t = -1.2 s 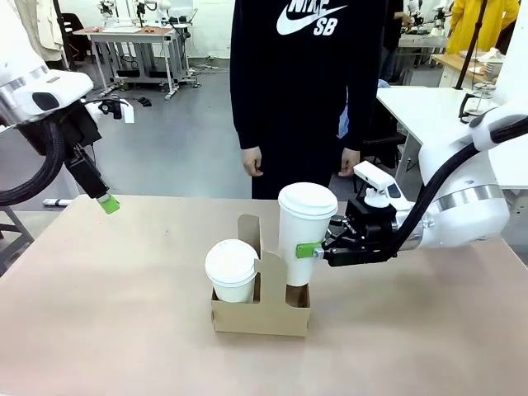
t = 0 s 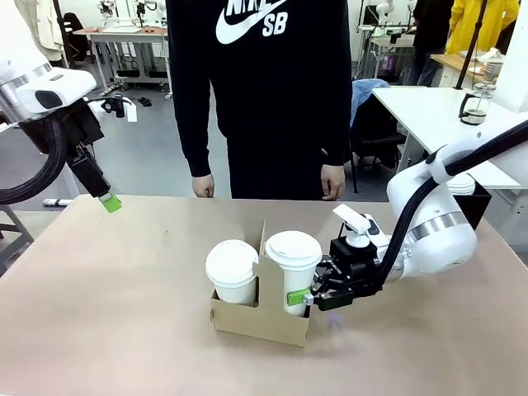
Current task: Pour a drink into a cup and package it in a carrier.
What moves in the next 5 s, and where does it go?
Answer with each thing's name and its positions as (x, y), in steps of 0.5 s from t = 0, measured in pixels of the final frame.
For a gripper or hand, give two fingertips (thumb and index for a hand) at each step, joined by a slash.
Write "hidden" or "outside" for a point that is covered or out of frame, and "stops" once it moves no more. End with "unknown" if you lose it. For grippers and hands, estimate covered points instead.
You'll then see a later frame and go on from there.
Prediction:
white lidded paper cup: (293, 275) (294, 279) (295, 283) (295, 286) (295, 286) (295, 286) (295, 286) (295, 286) (295, 286) (295, 247) (295, 182)
white lidded paper cup: (235, 281) (237, 279) (239, 278) (240, 278) (239, 279) (239, 279) (239, 279) (239, 279) (239, 279) (243, 242) (249, 181)
brown cardboard cup carrier: (262, 293) (262, 292) (263, 291) (264, 290) (264, 290) (264, 290) (264, 290) (264, 290) (264, 290) (267, 253) (272, 190)
hand on the left: (211, 196)/(207, 200) (226, 196)/(221, 201) (240, 196)/(236, 202) (252, 196)/(248, 202) (252, 196)/(247, 202) (252, 196)/(247, 202) (256, 194)/(252, 200) (271, 181)/(271, 187) (270, 210)/(247, 229) (283, 204)/(263, 217) (284, 145)/(275, 148)
hand on the right: (326, 194)/(326, 199) (336, 195)/(337, 201) (346, 197)/(347, 203) (353, 198)/(356, 204) (353, 199)/(357, 204) (353, 199)/(357, 204) (354, 199)/(358, 204) (355, 199)/(359, 204) (356, 200)/(361, 204) (352, 194)/(350, 199) (343, 186)/(339, 192)
robot's right gripper: (268, 270)/(284, 294) (271, 271)/(287, 299) (283, 257)/(301, 289) (297, 252)/(314, 282) (352, 234)/(362, 261) (453, 211)/(448, 230) (466, 215)/(460, 232) stops

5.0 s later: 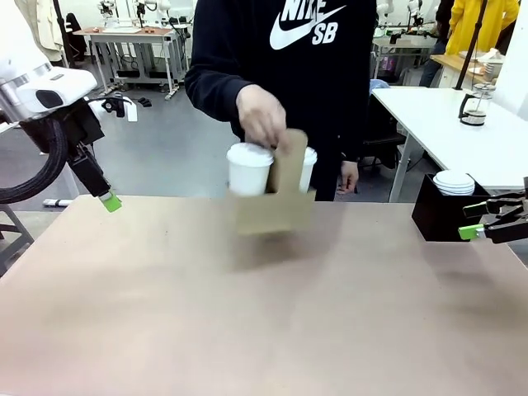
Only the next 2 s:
white lidded paper cup: (295, 182) (342, 143) (403, 119) (450, 111) (483, 111)
white lidded paper cup: (249, 181) (329, 150) (417, 124) (474, 112) (504, 110)
brown cardboard cup carrier: (272, 190) (335, 153) (409, 126) (461, 114) (493, 112)
hand on the left: (284, 145)/(275, 148) (347, 105)/(352, 108) (420, 84)/(424, 88) (471, 79)/(477, 83) (505, 82)/(513, 83)
hand on the right: (343, 186)/(339, 192) (336, 159)/(333, 166) outside outside outside

